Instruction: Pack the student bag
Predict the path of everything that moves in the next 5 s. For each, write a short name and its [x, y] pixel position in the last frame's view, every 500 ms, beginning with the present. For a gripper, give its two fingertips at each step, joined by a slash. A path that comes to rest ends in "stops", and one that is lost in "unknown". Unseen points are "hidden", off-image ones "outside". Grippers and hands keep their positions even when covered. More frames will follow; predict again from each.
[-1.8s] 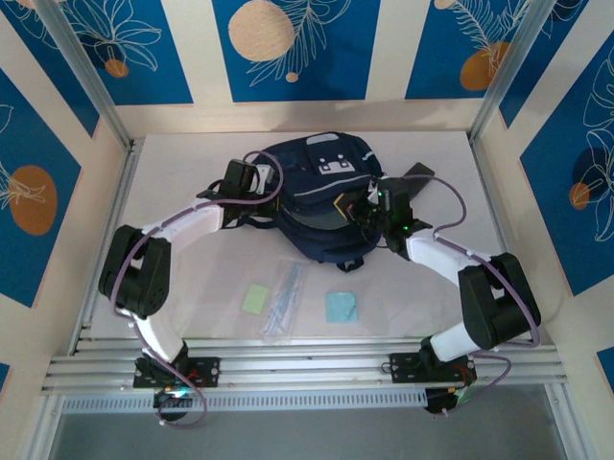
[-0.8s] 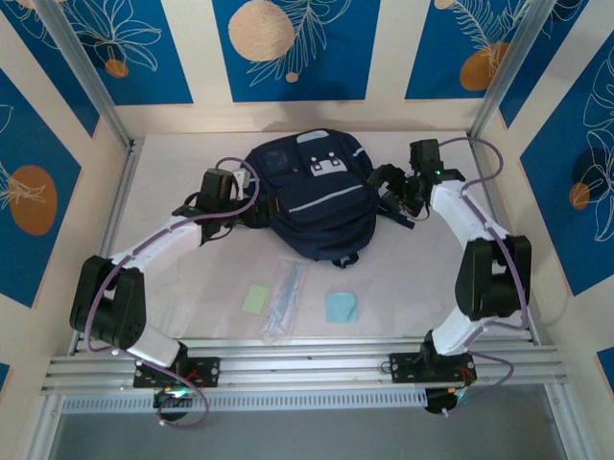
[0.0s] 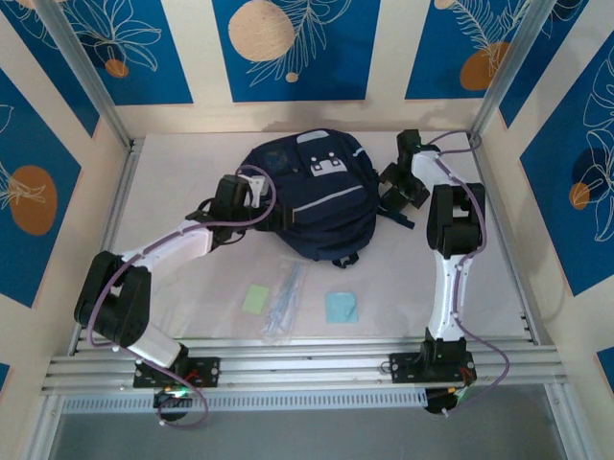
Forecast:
navy blue backpack: [312, 193] [312, 193] [312, 193] [311, 189] [308, 185] [307, 185] [306, 185] [303, 184] stops
flat black case: [406, 188] [411, 190] [410, 198] [407, 200] [405, 199] [392, 203] [362, 204] [339, 199] [331, 198] [329, 199] [325, 198]
robot's left gripper: [263, 213]/[291, 215] [290, 201]/[315, 215] [313, 209]/[332, 230] [320, 210]/[334, 225] [326, 216]/[327, 216] [312, 187]/[312, 187] [310, 183]/[311, 183] [306, 181]/[306, 181] [306, 183]/[306, 183] [304, 198]/[318, 207] [298, 199]/[311, 210]
robot's right gripper: [388, 185]/[412, 202] [394, 190]/[411, 201] [400, 190]/[418, 203] [395, 206]/[412, 218] [394, 202]/[411, 215] [387, 207]/[403, 219] [347, 215]/[362, 226] [323, 197]/[338, 210] [325, 203]/[340, 213] [326, 204]/[334, 211] [324, 206]/[331, 212]

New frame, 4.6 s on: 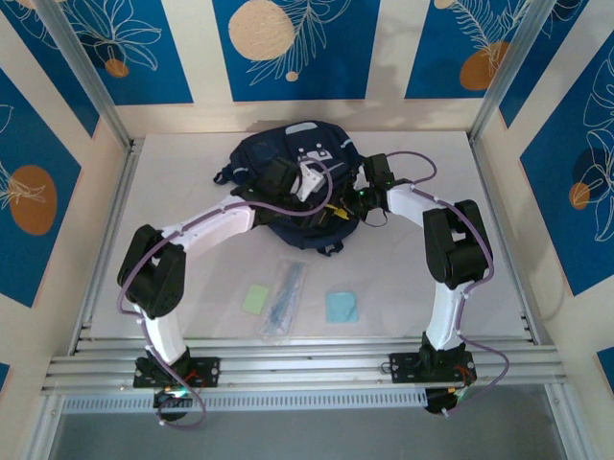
flat black case: [329, 199] [325, 197] [320, 195] [316, 194] [316, 197] hidden hidden hidden hidden hidden hidden
robot's left gripper: [305, 202]/[320, 212] [299, 200]/[308, 208] [308, 203]/[309, 203] [312, 184]/[312, 184] [310, 186]/[310, 186] [313, 188]/[313, 188] [310, 178]/[310, 178] [307, 174]/[308, 174] [303, 177]/[303, 177] [294, 178]/[295, 178] [294, 177]/[294, 178]
robot's right gripper: [326, 204]/[334, 211] [324, 206]/[331, 212] [319, 201]/[325, 208] [301, 177]/[305, 183] [312, 200]/[317, 206] [302, 183]/[308, 191] [288, 172]/[293, 181] [304, 204]/[317, 218] [280, 282]/[310, 283] [277, 284]/[310, 281] [296, 281]/[311, 281]

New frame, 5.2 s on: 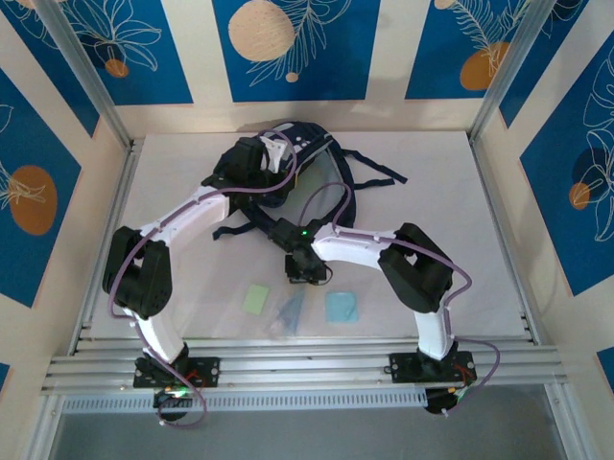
clear plastic pouch of pens: [291, 299] [301, 287] [315, 261] [320, 218] [310, 196] hidden hidden hidden hidden hidden hidden
robot's left gripper: [294, 177]/[294, 177] [293, 178]/[294, 178] [293, 177]/[293, 177] [292, 178]/[293, 178] [296, 179]/[296, 179] [303, 179]/[303, 179] [305, 177]/[305, 177] [309, 178]/[310, 178] [310, 178]/[316, 179] [286, 185]/[303, 185] [239, 202]/[255, 195]
robot's right gripper: [300, 279]/[308, 279] [302, 270]/[303, 270] [323, 239]/[324, 239] [332, 197]/[332, 197] [316, 179]/[316, 179] [295, 167]/[295, 168] [303, 171]/[303, 171] [308, 169]/[313, 178] [326, 182]/[337, 196] [325, 224]/[343, 233] [268, 224]/[282, 226]

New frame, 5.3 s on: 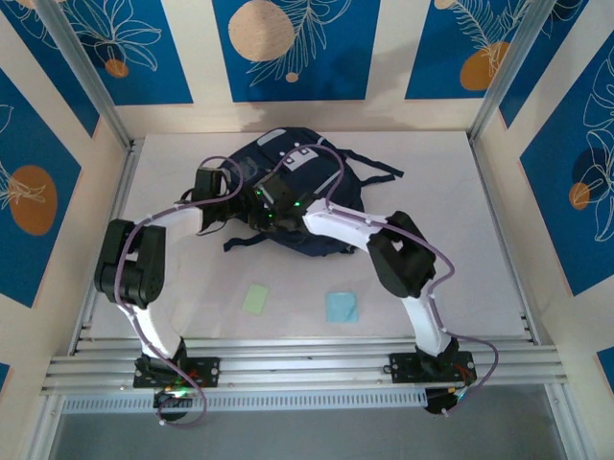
robot's left gripper: [237, 207]/[254, 198] [239, 204]/[254, 194] [239, 206]/[253, 196] [244, 204]/[259, 192] [249, 198]/[261, 189] [250, 197]/[264, 187] [276, 214]/[290, 203] [286, 212]/[287, 211] [282, 212]/[283, 211] [285, 209]/[286, 208] [289, 201]/[290, 199]
robot's right gripper: [254, 222]/[264, 222] [259, 217]/[268, 217] [266, 217]/[267, 217] [269, 216]/[269, 216] [282, 229]/[282, 229] [298, 236]/[298, 236] [286, 235]/[287, 235] [300, 239]/[300, 239] [350, 232]/[350, 232] [313, 229]/[323, 230] [292, 222]/[315, 227]

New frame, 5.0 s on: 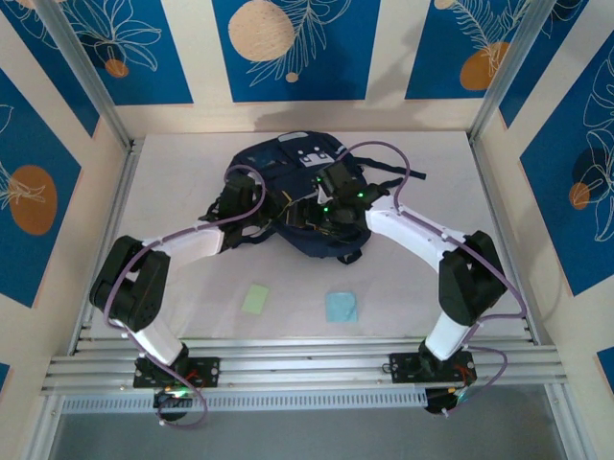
robot's left gripper: [289, 201]/[290, 199] [285, 204]/[286, 203] [288, 208]/[290, 204] [267, 202]/[282, 188] [260, 213]/[278, 199] [259, 213]/[275, 199] [262, 210]/[278, 197] [264, 209]/[279, 195] [264, 209]/[278, 194] [267, 208]/[281, 193] [292, 226]/[307, 212]
robot's right gripper: [292, 221]/[315, 227] [286, 222]/[313, 223] [295, 223]/[320, 224] [306, 228]/[331, 229] [299, 242]/[323, 241] [309, 244]/[321, 243] [298, 240]/[312, 239] [304, 246]/[314, 246] [308, 249]/[315, 250] stops

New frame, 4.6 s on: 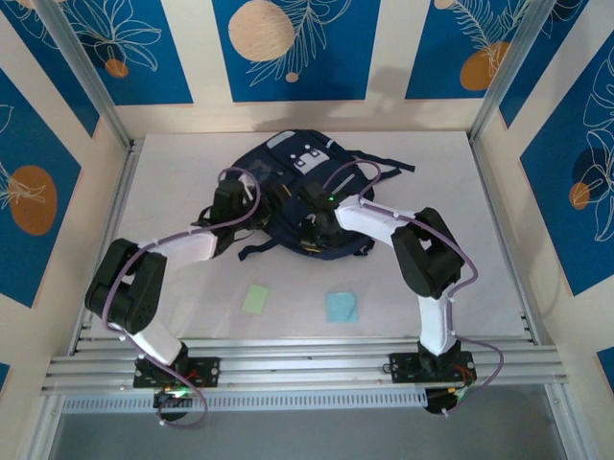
navy blue backpack: [305, 195] [304, 194] [303, 194] [302, 194] [298, 193] [294, 193] [292, 191] [290, 189] stops
robot's left gripper: [275, 210]/[289, 194] [295, 224]/[307, 213] [301, 216]/[301, 215] [298, 213]/[299, 213] [284, 211]/[284, 211] [254, 187]/[268, 177] [253, 237]/[266, 219] [262, 235]/[271, 216] [266, 226]/[268, 219] stops
robot's right gripper: [311, 247]/[312, 247] [312, 249]/[313, 249] [324, 239]/[324, 239] [345, 237]/[346, 237] [359, 221]/[359, 221] [308, 235]/[308, 235] [283, 226]/[283, 226] [283, 226]/[283, 226] [288, 234]/[288, 234] [312, 236]/[313, 236] [346, 199]/[347, 199]

